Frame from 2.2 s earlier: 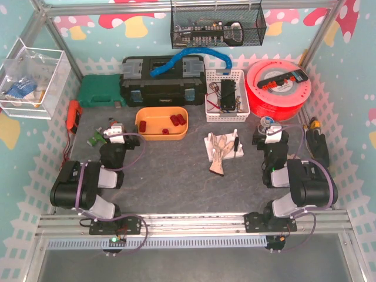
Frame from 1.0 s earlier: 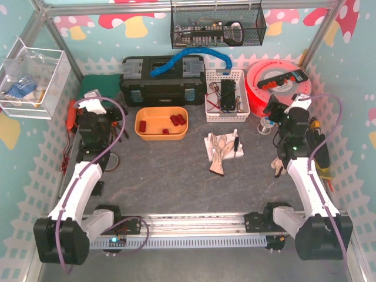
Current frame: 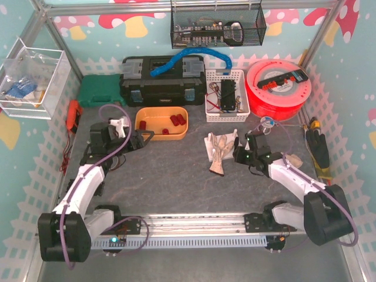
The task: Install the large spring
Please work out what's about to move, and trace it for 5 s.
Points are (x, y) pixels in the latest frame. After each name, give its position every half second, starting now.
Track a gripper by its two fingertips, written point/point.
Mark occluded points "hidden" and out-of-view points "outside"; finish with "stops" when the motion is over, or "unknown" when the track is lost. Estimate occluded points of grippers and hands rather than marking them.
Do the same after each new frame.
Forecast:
black screwdriver: (236, 146) (236, 146) (234, 146) (238, 131) (256, 128) hidden hidden hidden hidden (269, 150) (269, 150)
robot's left gripper: (142, 138)/(153, 133) (144, 139)/(154, 135) (144, 139)/(154, 135) (138, 136)/(150, 132) (144, 139)/(156, 138) (148, 140)/(163, 141) (146, 140)/(161, 141) (148, 141)/(164, 142) (154, 145)/(171, 146) stops
robot's right gripper: (233, 153)/(240, 155) (232, 157)/(238, 159) (232, 158)/(234, 158) (234, 146)/(235, 146) (252, 141)/(253, 142) (260, 156)/(261, 157) (258, 154)/(263, 157) (254, 147)/(262, 152) (228, 153)/(235, 154) (219, 159)/(225, 160) (218, 158)/(223, 159)

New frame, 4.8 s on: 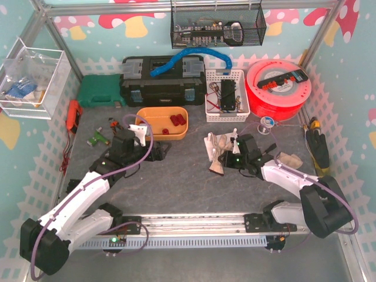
beige work glove: (220, 153) (220, 151) (222, 149) (246, 141) (269, 150) (271, 155) stops
robot's left gripper: (153, 144)/(170, 145) (153, 143)/(170, 145) (152, 143)/(170, 144) (151, 143)/(169, 144) (149, 143)/(168, 143) (138, 134)/(158, 130) (151, 128)/(163, 127) (158, 128)/(168, 128) (162, 131)/(172, 131) (163, 131)/(169, 131) (163, 115)/(169, 115)
robot's right gripper: (218, 158)/(223, 159) (219, 158)/(221, 158) (223, 150)/(224, 150) (252, 131)/(253, 131) (269, 146)/(270, 147) (262, 148)/(275, 154) (244, 139)/(263, 143) (223, 145)/(242, 145) (224, 144)/(244, 144) (224, 144)/(243, 143) (217, 134)/(234, 136)

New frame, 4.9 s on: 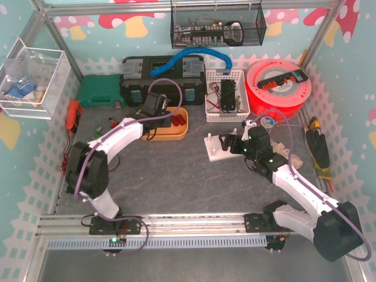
red spring: hidden (175, 119) (182, 116) (184, 116) (191, 118) (211, 123) (230, 127) hidden hidden hidden hidden
robot's left gripper: (163, 118)/(169, 118) (170, 116)/(175, 117) (177, 112)/(182, 115) (180, 113)/(184, 117) (173, 113)/(186, 120) (145, 118)/(167, 122) (139, 127)/(161, 128) (141, 128)/(162, 130) stops
robot's right gripper: (220, 136)/(238, 138) (207, 118)/(214, 123) (193, 110)/(194, 117) (184, 107)/(184, 111) (188, 107)/(188, 110) (210, 118)/(214, 119) (242, 119)/(247, 120) (236, 119)/(242, 119) (235, 119)/(241, 120) (234, 123)/(239, 123) (231, 123)/(242, 124)

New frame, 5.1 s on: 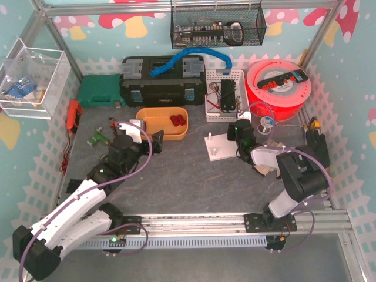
red spring: (143, 126) hidden hidden hidden hidden hidden hidden hidden hidden (182, 140) (186, 145)
robot's left gripper: (141, 130)/(162, 132) (138, 128)/(159, 126) (147, 117)/(155, 116) (141, 121)/(149, 121) (141, 124)/(149, 123) (143, 125)/(152, 125) (145, 125)/(151, 125) (148, 116)/(154, 116) (168, 117)/(174, 119) (179, 136)/(183, 142) (188, 141)/(192, 147)
robot's right gripper: (231, 124)/(242, 124) (228, 114)/(249, 113) (226, 128)/(246, 126) (225, 128)/(245, 126) (226, 128)/(246, 126) (226, 128)/(246, 127) (226, 128)/(246, 127) (229, 127)/(249, 125) (221, 125)/(240, 121) (203, 131)/(215, 125) (188, 140)/(196, 134)

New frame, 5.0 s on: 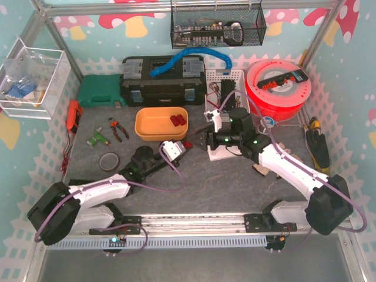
red spring: (186, 145) (190, 144) (194, 142) (199, 138) hidden hidden hidden hidden hidden (240, 147) (240, 147)
robot's left gripper: (188, 141)/(192, 147) (190, 140)/(194, 146) (187, 136)/(195, 148) (180, 128)/(196, 147) (173, 126)/(191, 141) (172, 126)/(190, 141) (172, 126)/(190, 141) (171, 126)/(190, 141) (170, 126)/(189, 140) (152, 111)/(174, 114) (156, 113)/(165, 111)
robot's right gripper: (188, 139)/(196, 133) (185, 144)/(190, 140) (187, 142)/(190, 140) (208, 131)/(213, 129) (235, 134)/(241, 134) (239, 137)/(245, 137) (239, 139)/(245, 139) (238, 140)/(244, 140) (235, 141)/(245, 142) (231, 124)/(250, 123) (226, 128)/(246, 127)

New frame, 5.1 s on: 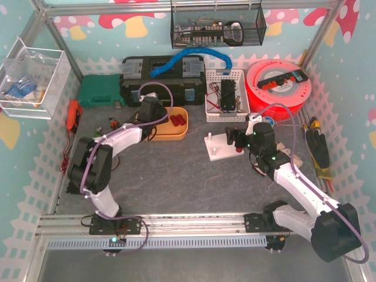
red spring: (175, 120) (175, 120) hidden hidden hidden hidden (177, 109) (193, 131) (199, 135) (202, 137) (201, 138)
robot's left gripper: (158, 113)/(166, 110) (168, 118)/(175, 116) (170, 119)/(177, 117) (170, 122)/(177, 120) (171, 121)/(176, 120) (170, 118)/(175, 117) (175, 111)/(181, 111) (193, 132)/(198, 136) (198, 134)/(203, 140) (199, 135)/(204, 141) (194, 129)/(205, 142)
robot's right gripper: (226, 128)/(247, 128) (228, 128)/(248, 128) (228, 128)/(248, 128) (228, 129)/(248, 128) (228, 128)/(248, 128) (226, 128)/(246, 127) (219, 127)/(236, 125) (209, 133)/(219, 131) (199, 135)/(206, 132) (198, 135)/(201, 134) (202, 132)/(205, 131)

